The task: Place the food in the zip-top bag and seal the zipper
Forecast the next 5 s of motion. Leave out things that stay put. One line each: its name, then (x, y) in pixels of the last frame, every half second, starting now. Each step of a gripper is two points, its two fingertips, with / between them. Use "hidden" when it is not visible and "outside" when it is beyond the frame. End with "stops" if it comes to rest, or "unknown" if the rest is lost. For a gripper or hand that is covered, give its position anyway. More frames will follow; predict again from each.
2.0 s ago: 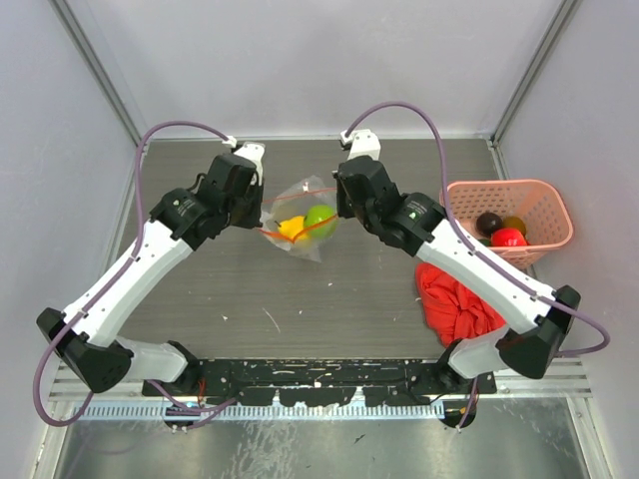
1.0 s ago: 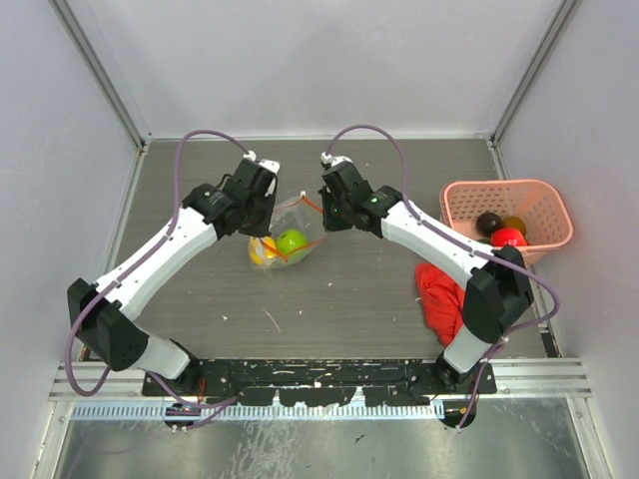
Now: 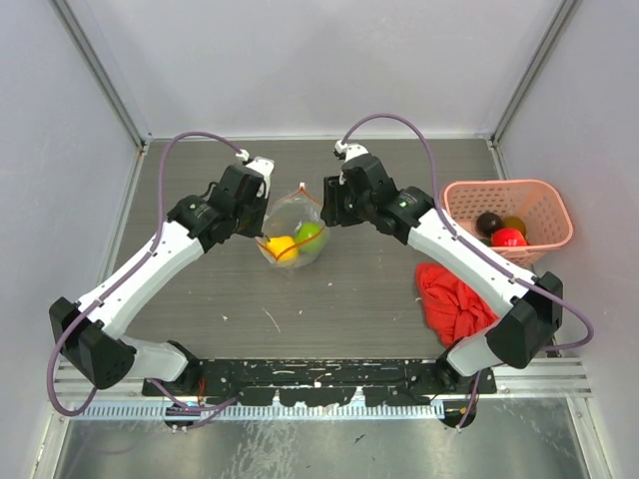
clear zip-top bag: (296, 229) (288, 237) stops
dark green avocado: (481, 246) (481, 246) (481, 246) (481, 246) (474, 241) (466, 236) (458, 233) (453, 231) (454, 230) stops
red apple: (506, 242) hidden hidden (505, 242) (499, 243) (492, 244) (484, 245) stops
dark purple plum: (488, 224) hidden hidden (487, 224) hidden hidden hidden (470, 220) hidden hidden hidden
red pepper: (519, 245) hidden hidden hidden hidden (508, 242) (501, 238) stops
pink plastic basket: (505, 222) (505, 222) (505, 222) (505, 222) (503, 222) (500, 221) (495, 219) stops
robot's right gripper: (323, 215)/(340, 212) (390, 185)/(426, 188) (464, 191)/(500, 208) (497, 214)/(529, 235) (492, 231)/(524, 247) (479, 232)/(502, 244) (482, 220)/(496, 227) (473, 220)/(501, 235) (452, 225)/(475, 238) (443, 222)/(466, 235) (441, 217)/(464, 229)

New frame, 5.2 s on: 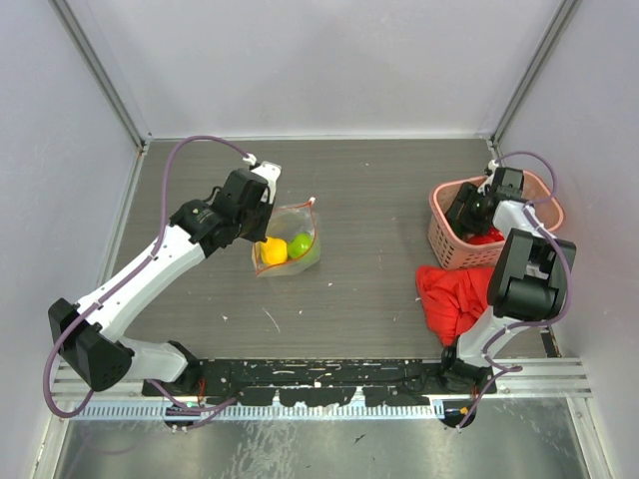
dark green avocado: (458, 229) hidden hidden hidden hidden hidden hidden (376, 199) (306, 214) hidden hidden
robot's right gripper: (443, 220)/(461, 229) (448, 222)/(458, 228) (439, 230)/(460, 241) (430, 240)/(452, 252) (434, 232)/(455, 243) (442, 222)/(464, 233) (435, 202)/(460, 209) (375, 207)/(400, 205) (298, 231)/(320, 218) (277, 244)/(297, 231) (273, 255)/(293, 244)

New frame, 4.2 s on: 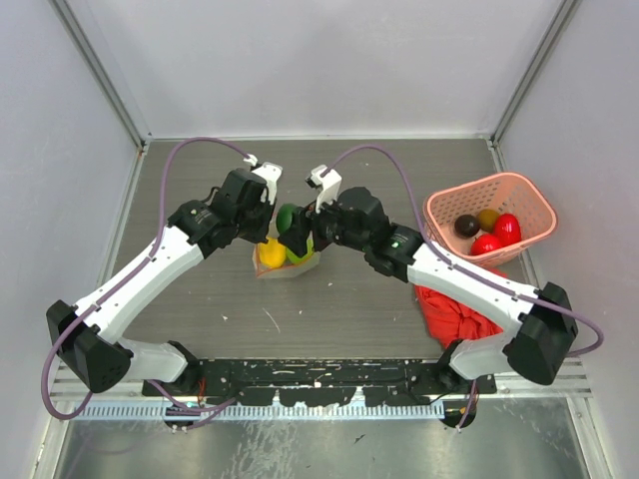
clear zip-top bag: (286, 242) (284, 242) (282, 242) (281, 242) (280, 242) (280, 242) (280, 240) (289, 235) (290, 223) (294, 224) (289, 233)
yellow pear: (272, 253) (267, 253) (261, 253) (257, 253) (255, 253) (255, 252) (256, 251) (275, 242) (273, 234) (275, 235) (272, 244)
green apple: (300, 249) (294, 248) (289, 247) (285, 245) (283, 242) (283, 242) (283, 242) (303, 230) (301, 223) (304, 227) (300, 237)
dark green avocado: (289, 220) hidden hidden hidden (277, 258) (277, 259) (277, 259) (291, 253) (290, 246) (291, 249) (286, 257)
robot's left gripper: (266, 229)/(267, 229) (267, 229)/(267, 230) (267, 230)/(268, 230) (268, 230)/(269, 230) (269, 230)/(269, 230) (269, 230)/(269, 230) (268, 230)/(269, 230) (266, 228)/(266, 228) (266, 217)/(267, 217) (272, 203)/(273, 203) (263, 213)/(263, 214)
robot's right gripper: (281, 238)/(301, 224) (275, 250)/(295, 238) (273, 252)/(294, 241) (273, 231)/(300, 225) (274, 223)/(303, 218) (296, 225)/(322, 217) (309, 223)/(313, 222) (312, 198)/(313, 198) (321, 198)/(321, 198) (324, 195)/(324, 195) (319, 208)/(323, 207)

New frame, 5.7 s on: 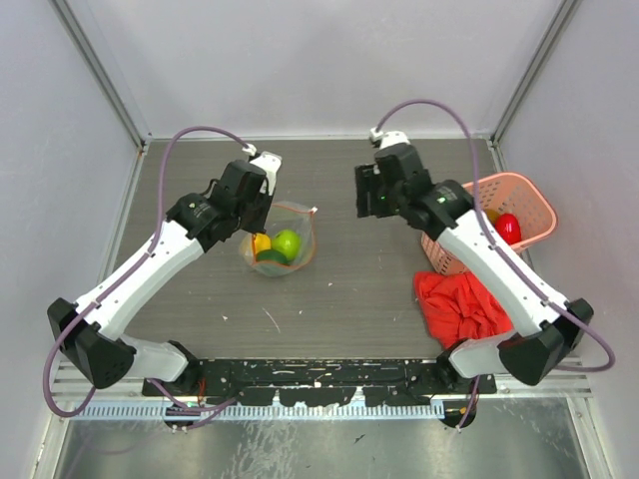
red apple: hidden (486, 247) (486, 247) (486, 247) (477, 246) (469, 244) (466, 243) (469, 237) (461, 215) (426, 200) (354, 212)
robot's right gripper: (359, 204)/(384, 200) (433, 201)/(469, 211) (448, 207)/(482, 225) (461, 220)/(493, 238) (469, 228)/(500, 245) (457, 237)/(486, 254) (450, 242)/(476, 258) (455, 230)/(482, 247) (461, 206)/(490, 225) (405, 193)/(439, 203) (328, 208)/(361, 203)

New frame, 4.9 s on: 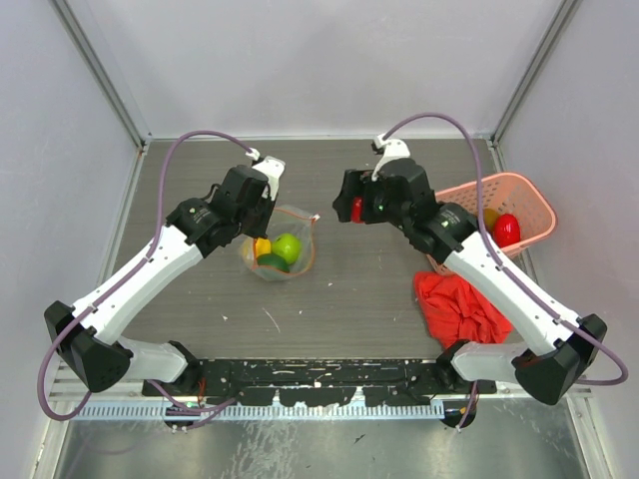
yellow pear: (258, 249) (258, 249) (258, 250) (257, 251) (256, 251) (256, 251) (256, 251) (261, 253) (268, 257) (266, 256) (263, 254)
green apple: (287, 249) (286, 249) (286, 249) (286, 246) (286, 244) (286, 244) (286, 244) (286, 239) (287, 231) stops
dark green avocado: (272, 264) (272, 264) (274, 265) (276, 265) (277, 264) (277, 264) (277, 264) (283, 259) (293, 251) (292, 251) (289, 254)
red apple: (359, 209) (311, 239) (300, 250) (296, 255) (295, 257) (294, 258) (293, 258) (288, 249) (280, 233) stops
robot's right gripper: (336, 204)/(370, 201) (283, 237)/(312, 222) (272, 251)/(299, 236) (271, 240)/(301, 231) (269, 235)/(302, 226) (294, 233)/(323, 227) (310, 256)/(321, 254) (301, 230)/(302, 230) (332, 230)/(332, 230) (323, 230)/(329, 230) (322, 217)/(352, 216)

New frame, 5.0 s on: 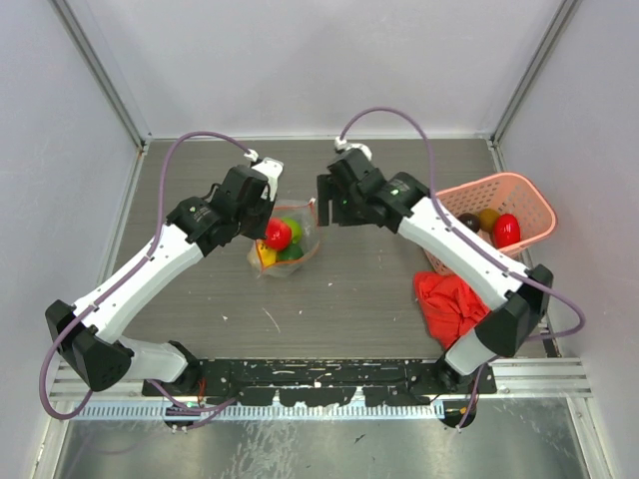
dark purple plum: (466, 225) (466, 225) (466, 225) (465, 227) (461, 233) (452, 227) (442, 216) (440, 218) (440, 220) (445, 219) (451, 212)
red pepper: (506, 231) hidden hidden hidden hidden hidden (481, 219) stops
pink plastic basket: (487, 222) (487, 222) (487, 222) (488, 223) (488, 223) (481, 217) (470, 209) stops
robot's right gripper: (322, 218)/(351, 216) (407, 185)/(444, 195) (447, 213)/(480, 231) (440, 239)/(470, 256) (434, 248)/(462, 265) (426, 243)/(453, 260) (414, 222)/(441, 237) (418, 232)/(447, 245) (419, 239)/(441, 249) (430, 227)/(454, 236) (435, 200)/(462, 208)

